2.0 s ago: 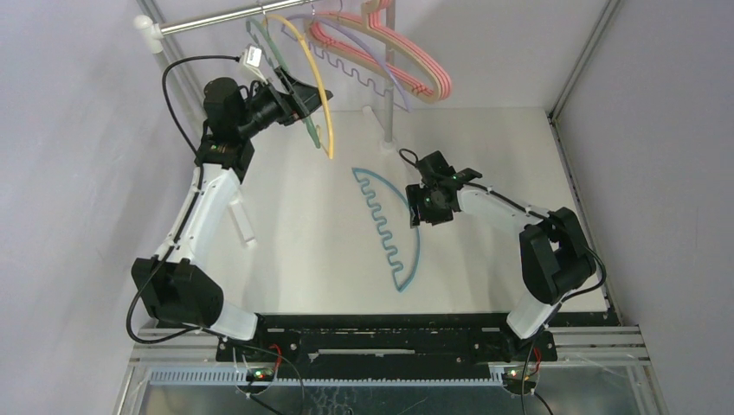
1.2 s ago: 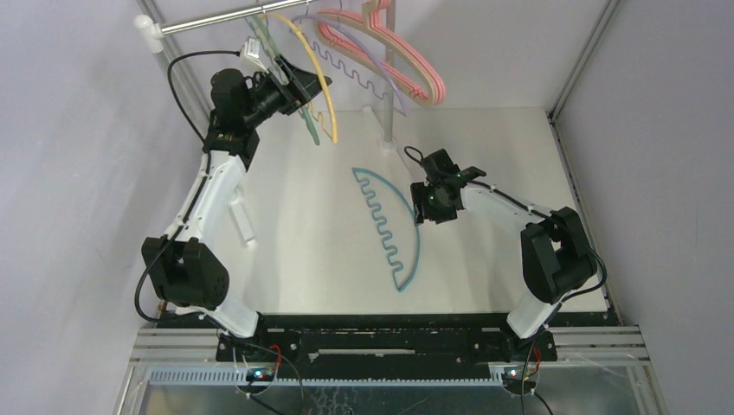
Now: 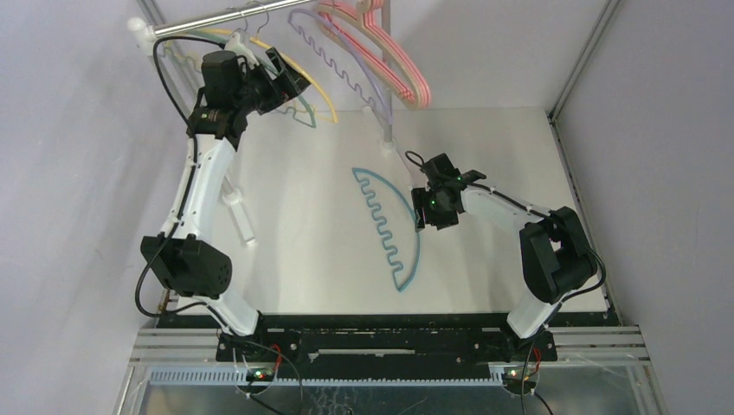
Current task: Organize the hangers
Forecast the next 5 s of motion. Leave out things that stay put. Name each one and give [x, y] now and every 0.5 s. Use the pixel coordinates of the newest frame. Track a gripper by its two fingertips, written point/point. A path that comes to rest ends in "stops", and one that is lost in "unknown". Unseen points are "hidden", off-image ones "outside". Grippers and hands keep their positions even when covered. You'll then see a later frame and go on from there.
green hanger: [243, 71] [241, 70] [235, 67] [218, 61] [230, 61] [227, 65] [227, 69] [228, 72] [231, 72] [236, 73] [242, 76]
robot's left gripper: [284, 94]/[308, 80] [278, 94]/[304, 81] [277, 92]/[303, 81] [289, 90]/[290, 90] [283, 93]/[300, 87] [281, 96]/[298, 91] [269, 101]/[290, 95] [268, 104]/[290, 98] [273, 105]/[294, 99] stops
robot's right gripper: [418, 229]/[438, 227] [418, 229]/[438, 227] [419, 233]/[439, 231] [420, 232]/[439, 230] [419, 232]/[439, 230] [419, 232]/[438, 230] [418, 231]/[438, 230] [413, 232]/[432, 228] [349, 185]/[368, 169] [306, 141]/[322, 129] [300, 126]/[307, 121]

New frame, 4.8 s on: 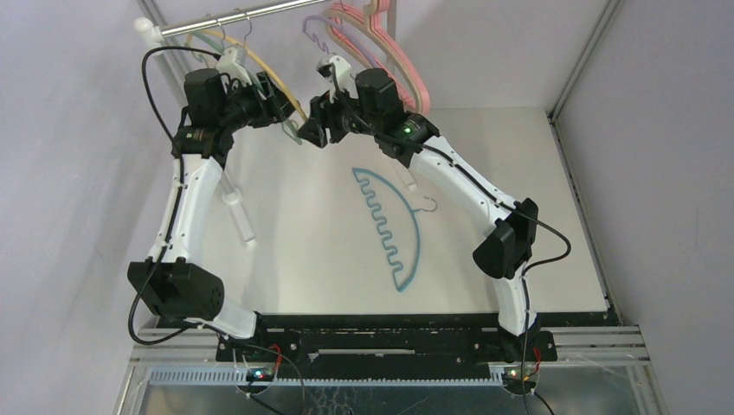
yellow hanger: [255, 78] [252, 78] [252, 75] [252, 70] [268, 62] [278, 63] [285, 63] [286, 61] [286, 61] [286, 64] [290, 67]
robot's left gripper: [279, 107]/[298, 103] [273, 106]/[292, 101] [271, 104]/[291, 96] [274, 96]/[292, 84] [273, 86]/[291, 76] [265, 76]/[285, 68] [271, 80]/[289, 74] [266, 88]/[287, 84] [263, 97]/[286, 94] [256, 107]/[282, 104] [257, 133]/[283, 131]
robot's right gripper: [298, 133]/[311, 122] [304, 119]/[305, 118] [309, 109]/[311, 108] [310, 105]/[312, 104] [312, 101]/[314, 100] [317, 105]/[319, 104] [320, 104]/[321, 104] [323, 104]/[328, 102] [321, 103]/[340, 95] [327, 105]/[353, 94] [352, 104]/[384, 91]

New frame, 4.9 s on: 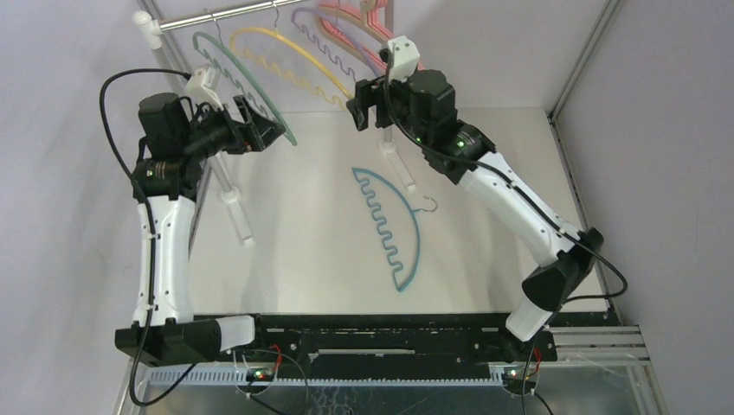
blue hanger: [391, 225] [391, 225] [391, 225] [391, 225] [390, 227] [369, 208] [369, 207] [369, 199] [369, 190] [369, 184] [360, 175]
robot's left gripper: [257, 128]/[283, 127] [263, 177]/[289, 176] [288, 216]/[315, 216] [294, 234]/[321, 233] [309, 239]/[336, 242] [345, 229]/[372, 238] [355, 230]/[382, 239] [361, 230]/[387, 239] [379, 227]/[389, 231] [386, 231]/[386, 231] [374, 224]/[374, 224]
robot's right gripper: [349, 103]/[380, 90] [380, 174]/[406, 162] [403, 233]/[418, 229] [413, 230]/[424, 229] [415, 230]/[415, 230] [398, 209]/[398, 209] [399, 208]/[399, 208] [396, 205]/[396, 205] [391, 211]/[391, 211] [391, 211]/[391, 211] [401, 216]/[412, 214]

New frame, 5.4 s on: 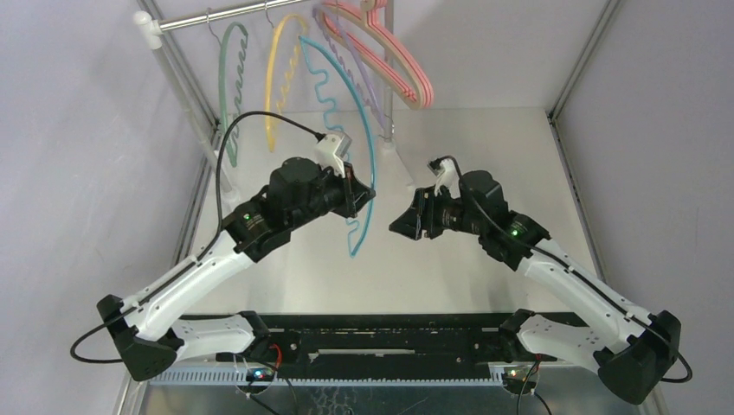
blue hanger: [345, 138] [331, 122] [322, 110] [319, 108] [332, 104] [347, 97] [350, 84] [333, 61] [326, 60] [325, 53] [326, 52]
robot's left gripper: [373, 191]/[373, 191] [370, 174]/[370, 174] [373, 159]/[373, 159] [381, 161]/[381, 161] [366, 163]/[385, 177] [334, 181]/[357, 199] [320, 195]/[344, 212] [314, 203]/[339, 219] stops
robot's right gripper: [391, 226]/[402, 222] [373, 209]/[378, 201] [369, 215]/[368, 203] [354, 206]/[352, 201] [358, 202]/[358, 201] [379, 180]/[381, 179] [363, 143]/[365, 142] [342, 108]/[344, 107] [335, 108]/[337, 107] [329, 93]/[332, 92] [322, 89]/[324, 88]

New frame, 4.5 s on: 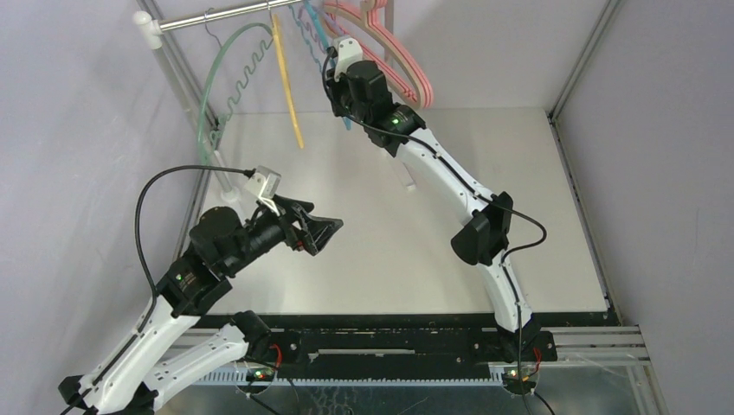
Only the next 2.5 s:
blue hanger: [325, 53] [326, 52] [328, 51] [330, 50] [334, 56] [337, 62]
robot's left gripper: [316, 204]/[342, 219] [310, 207]/[338, 219] [308, 204]/[337, 215] [306, 204]/[335, 212] [309, 212]/[338, 217] [307, 222]/[337, 225]
robot's right gripper: [329, 93]/[331, 92] [323, 89]/[325, 88] [317, 86]/[347, 77] [338, 91]/[372, 80] [359, 105]/[394, 92] [383, 154]/[417, 142]

